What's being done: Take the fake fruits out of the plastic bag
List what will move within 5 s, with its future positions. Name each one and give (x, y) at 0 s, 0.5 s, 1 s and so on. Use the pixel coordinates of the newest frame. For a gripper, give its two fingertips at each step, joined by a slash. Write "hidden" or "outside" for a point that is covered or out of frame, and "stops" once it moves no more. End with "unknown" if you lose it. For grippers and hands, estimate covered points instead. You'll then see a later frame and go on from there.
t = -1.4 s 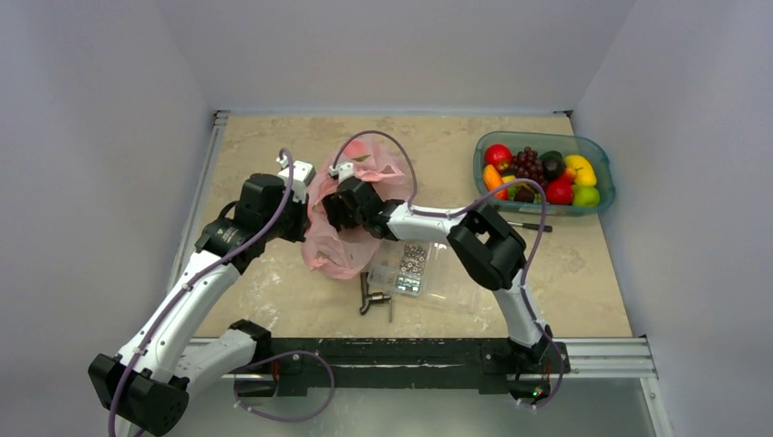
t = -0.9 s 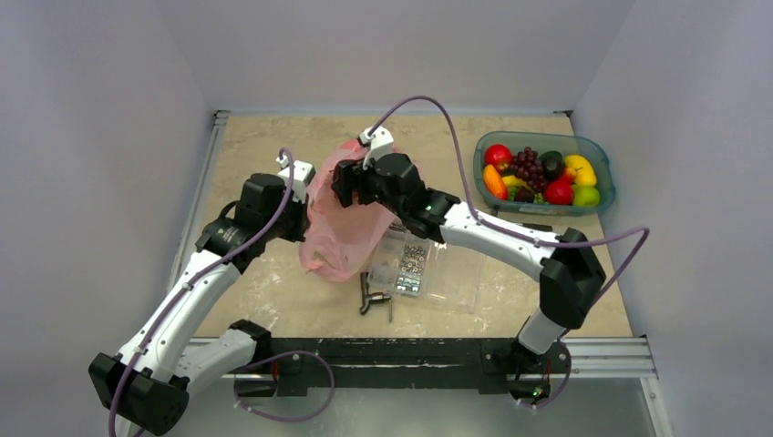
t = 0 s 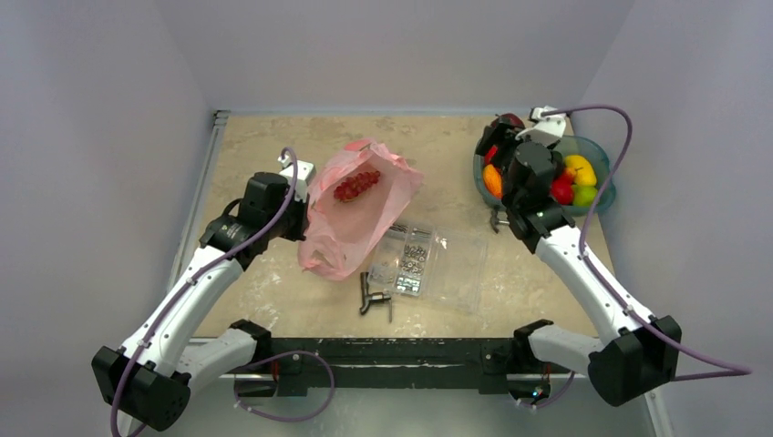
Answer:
dark red round fruit: (510, 126) hidden hidden (551, 183) stops
red grape bunch: (356, 185) (356, 185) (356, 185) (356, 185) (356, 185) (356, 185) (356, 185) hidden hidden (339, 188) (337, 181)
robot's right gripper: (490, 128)/(518, 137) (543, 158)/(563, 174) (543, 167)/(566, 186) (534, 136)/(564, 154) (413, 141)/(444, 133) (330, 194)/(344, 182) (337, 209)/(358, 205) (321, 185)/(351, 189) (329, 188)/(350, 191) (332, 184)/(333, 184) (337, 189)/(338, 189)

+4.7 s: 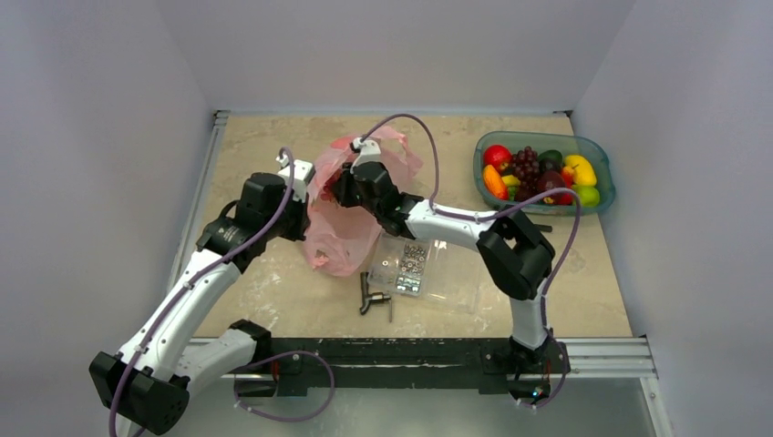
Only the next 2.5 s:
pink plastic bag: (354, 202) (342, 206) (334, 202) (325, 198) (317, 193) (323, 205)
red grape bunch: (337, 186) (337, 178) (399, 177) (462, 177) (525, 176) (529, 181)
robot's left gripper: (309, 222)/(309, 222) (301, 222)/(301, 222) (272, 196)/(272, 196) (251, 180)/(261, 178) (227, 188)/(267, 179) (251, 182)/(291, 181)
robot's right gripper: (332, 186)/(333, 186) (339, 182)/(340, 182) (355, 161)/(356, 160) (456, 118)/(457, 118) (524, 144)/(525, 145) (537, 146)/(562, 159)

